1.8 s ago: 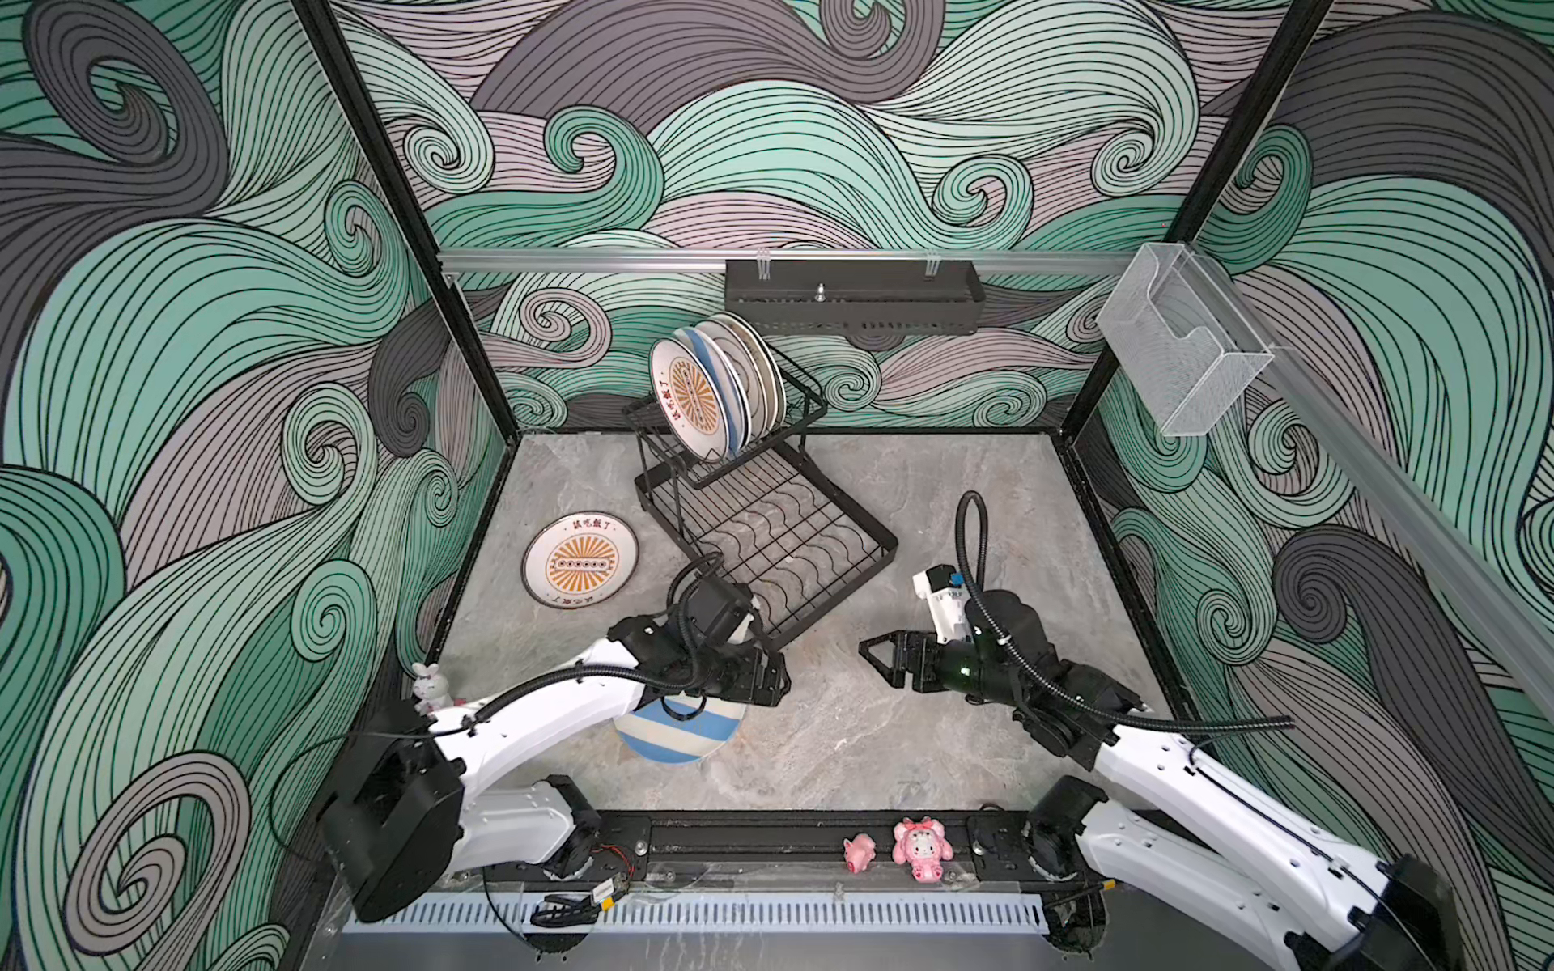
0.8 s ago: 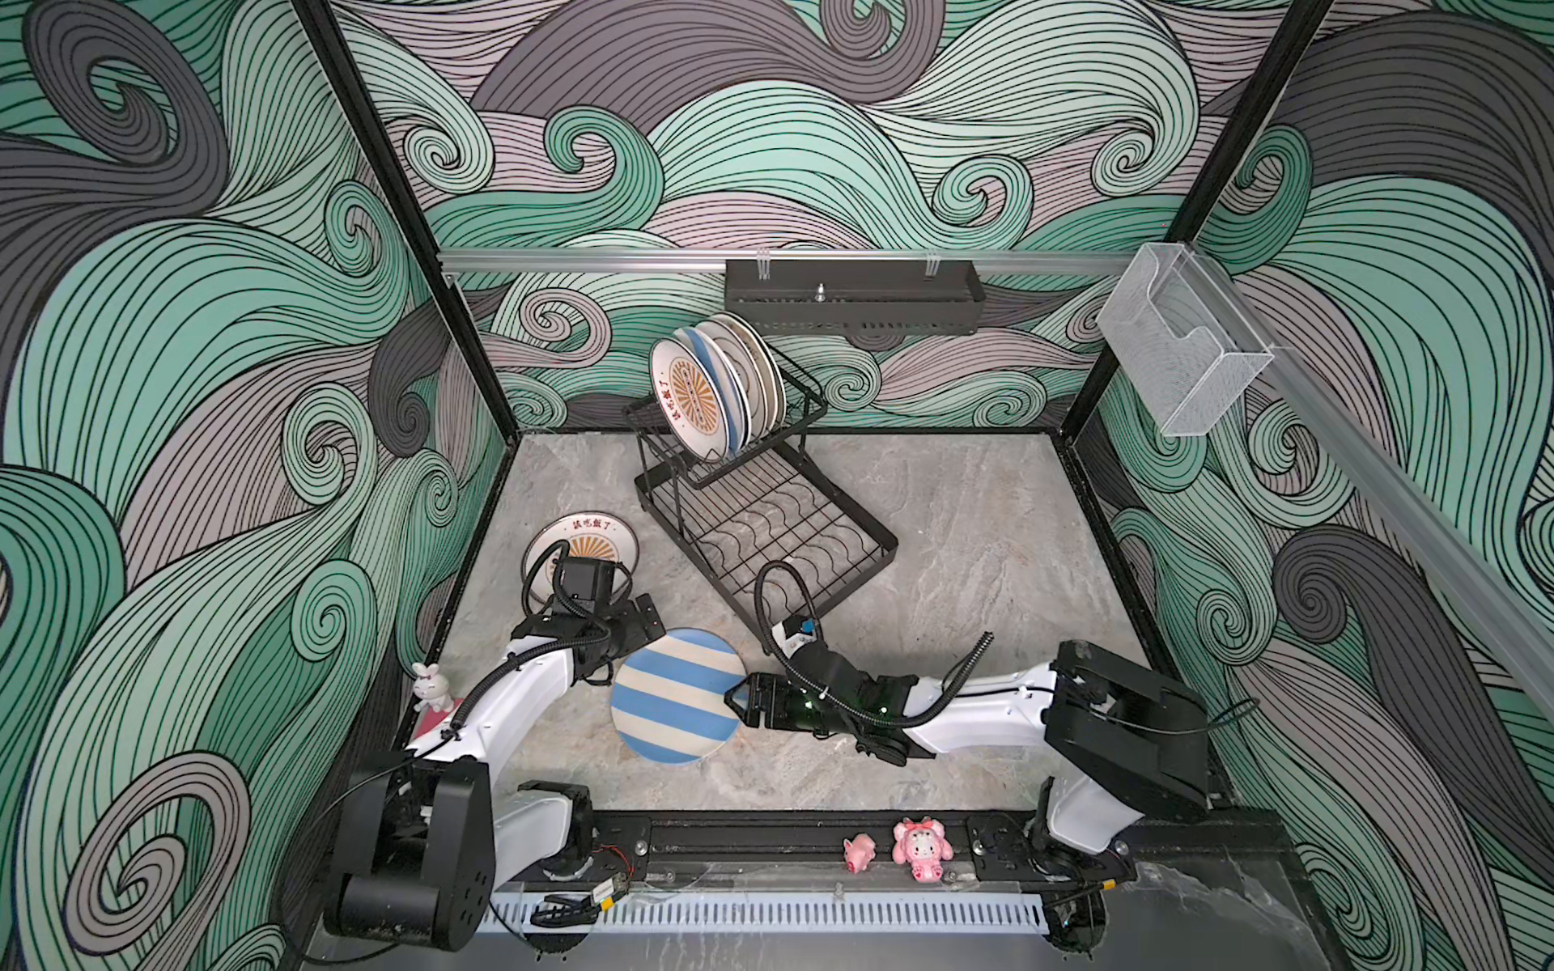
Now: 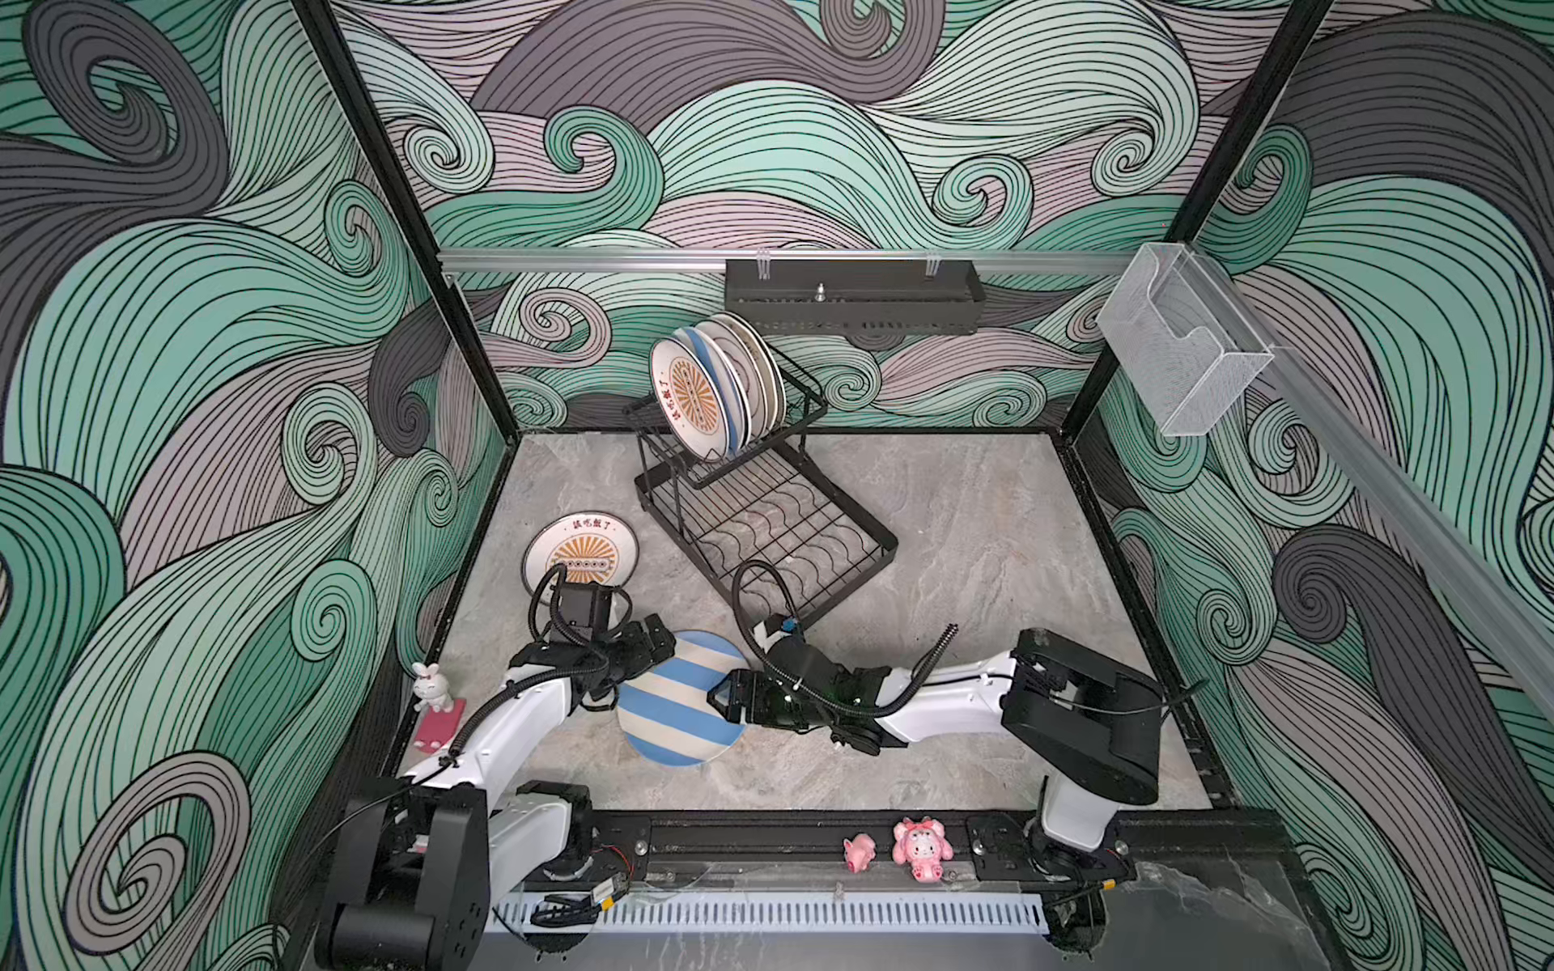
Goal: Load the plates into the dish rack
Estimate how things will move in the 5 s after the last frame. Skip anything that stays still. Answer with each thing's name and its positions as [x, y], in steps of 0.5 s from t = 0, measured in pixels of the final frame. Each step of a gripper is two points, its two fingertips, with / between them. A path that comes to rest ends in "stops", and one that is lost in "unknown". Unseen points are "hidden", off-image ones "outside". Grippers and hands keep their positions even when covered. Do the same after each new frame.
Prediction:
blue and white striped plate: [682, 697] [684, 697] [686, 696] [703, 661] [742, 579] [781, 497] [736, 432] [710, 405] [691, 391] stops
robot's left gripper: [623, 664]/[671, 636] [626, 668]/[672, 640] [630, 663]/[675, 635] [630, 640]/[677, 613] [627, 592]/[679, 574] stops
robot's right gripper: [710, 698]/[750, 705] [713, 697]/[735, 702] [721, 691]/[729, 693] [746, 679]/[748, 679] [798, 646]/[800, 646] [844, 517]/[846, 516] [768, 429]/[771, 428] [735, 402]/[738, 401] [733, 396]/[735, 395] [724, 399]/[726, 398] [713, 405]/[715, 404]

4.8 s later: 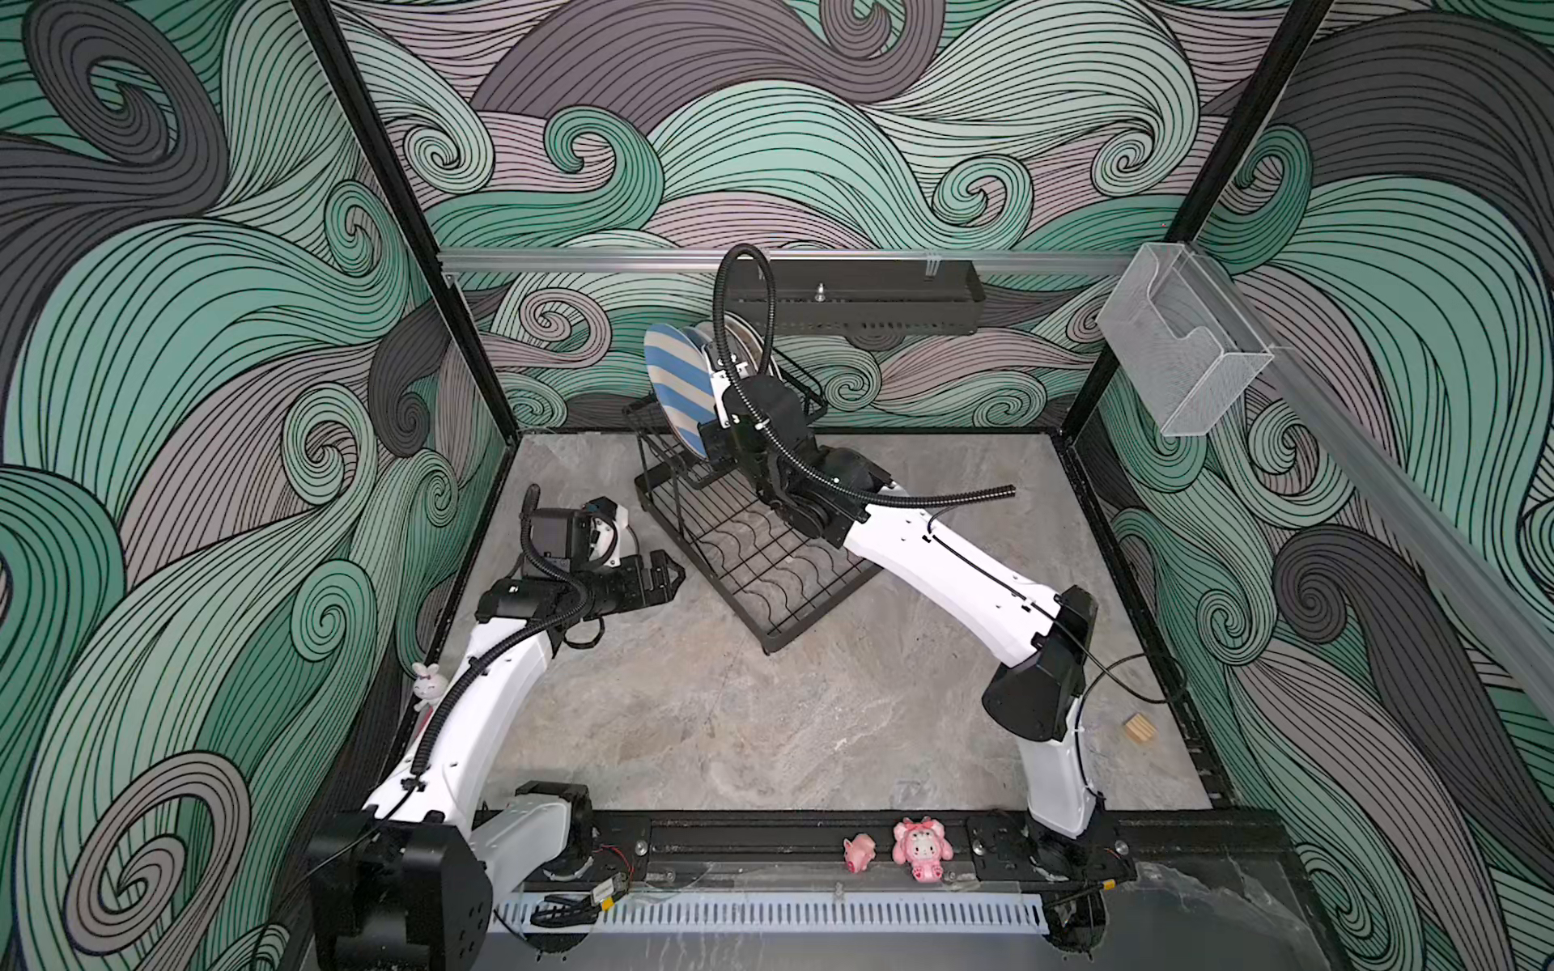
robot's left gripper: [631, 582]/[683, 572] [631, 582]/[683, 572] [629, 584]/[681, 573] [622, 583]/[675, 572] [601, 582]/[655, 565] [593, 571]/[649, 555] [582, 579]/[638, 557] [590, 587]/[639, 559] [587, 575]/[637, 550] [588, 581]/[638, 557] [599, 599]/[647, 573]
robot's right gripper: [722, 398]/[724, 397] [709, 409]/[711, 408] [709, 409]/[711, 408] [693, 420]/[719, 409] [730, 408]/[777, 388] [865, 513]/[922, 489] [886, 649]/[932, 630] [875, 664]/[921, 646] stops

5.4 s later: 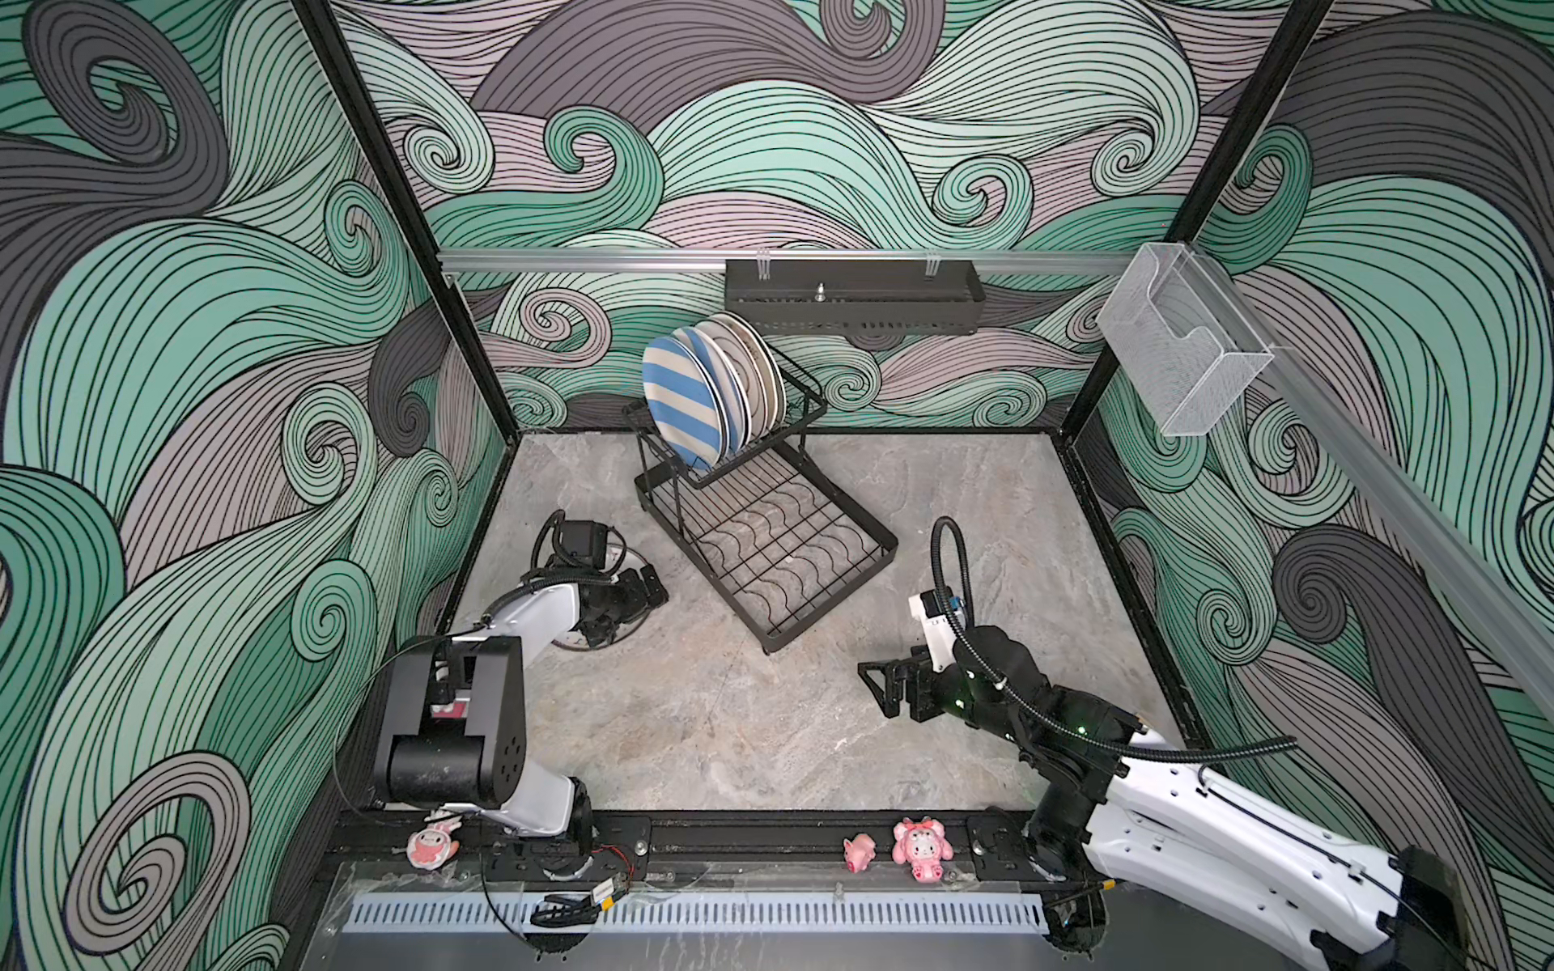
white plate with orange sunburst: [595, 600] [629, 651] [639, 653] [639, 653] [639, 653] [639, 653] [640, 655] [643, 657] [641, 658] [643, 658] [671, 628]
robot's left gripper: [618, 619]/[664, 591] [657, 678]/[706, 653] [640, 647]/[695, 627] [563, 603]/[614, 569] [564, 597]/[610, 561] [577, 604]/[619, 566] [586, 611]/[626, 574] [590, 616]/[629, 579] [592, 615]/[630, 578] [594, 612]/[632, 574] [582, 566]/[626, 534]
robot's right gripper: [859, 669]/[909, 653] [822, 659]/[868, 637] [758, 684]/[801, 664] [681, 717]/[728, 707] [671, 683]/[719, 682] [668, 671]/[714, 671] [665, 662]/[706, 666] [665, 655]/[697, 662] [678, 653]/[694, 657] [691, 651]/[693, 651] [714, 619]/[717, 619]

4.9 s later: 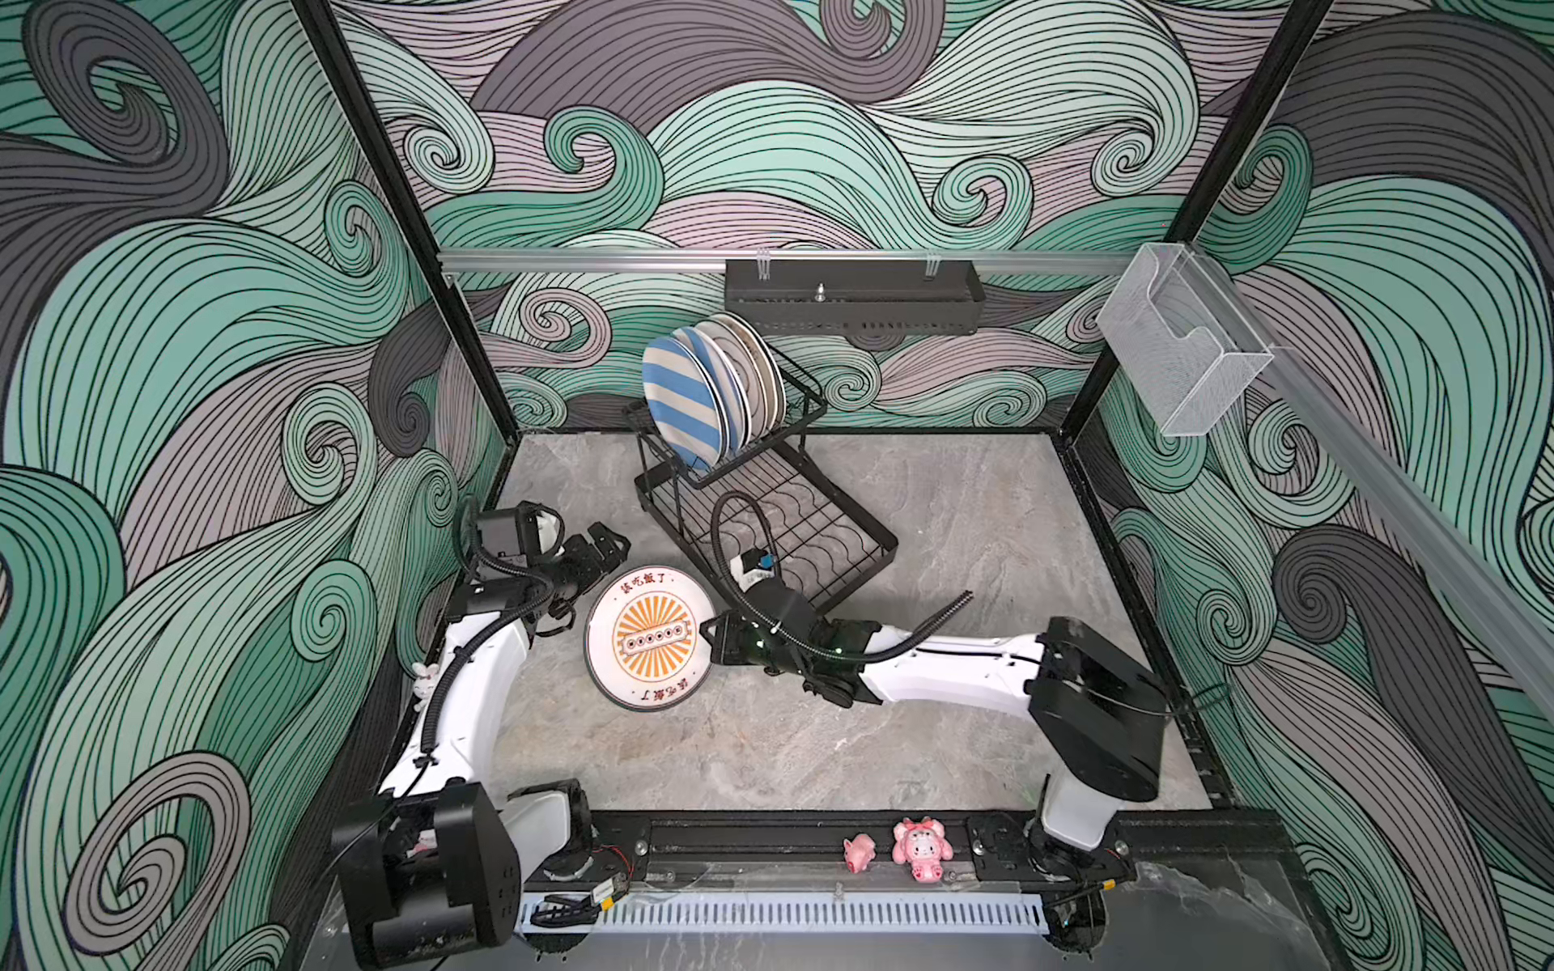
white plate with orange sunburst: [653, 638] [741, 585] [765, 476] [699, 430] [663, 401] [660, 393] [665, 376] [666, 393] [669, 397] [666, 406] [665, 411]
robot's left gripper: [585, 575]/[627, 540] [605, 547]/[648, 527] [632, 571]/[670, 553] [646, 587]/[683, 571] stops
robot's right gripper: [703, 627]/[706, 627] [793, 576]/[796, 575] [815, 473]/[819, 472] [738, 420]/[742, 418] [713, 402]/[717, 400] [709, 397]/[712, 396] [714, 383]/[717, 381] [712, 395]/[715, 394] [710, 404]/[714, 403] [705, 410]/[709, 410] [703, 414]/[706, 413]

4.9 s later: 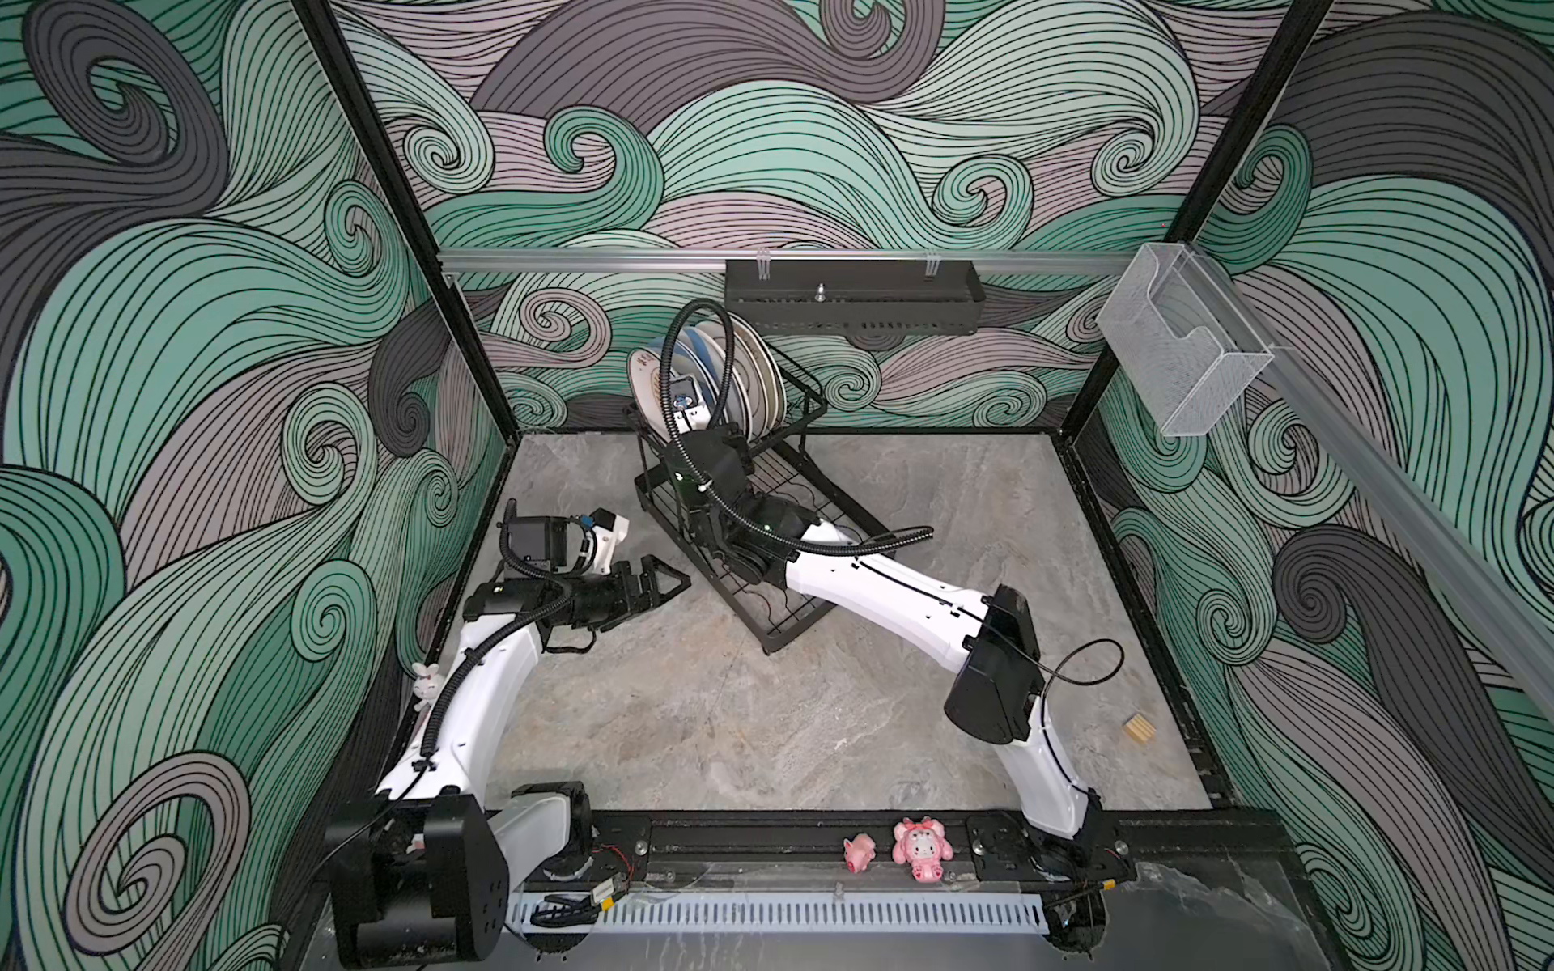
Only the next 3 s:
robot's left gripper: [651, 596]/[689, 582] [650, 596]/[689, 582] [634, 590]/[679, 576] [590, 548]/[647, 536] [521, 572]/[583, 548] [527, 578]/[585, 558] [564, 562]/[618, 556]
robot's right gripper: [704, 414]/[707, 413] [693, 416]/[712, 410] [693, 421]/[731, 406] [819, 430]/[870, 411] [1026, 538]/[1101, 551] [1000, 574]/[1060, 590] [965, 558]/[1023, 561]

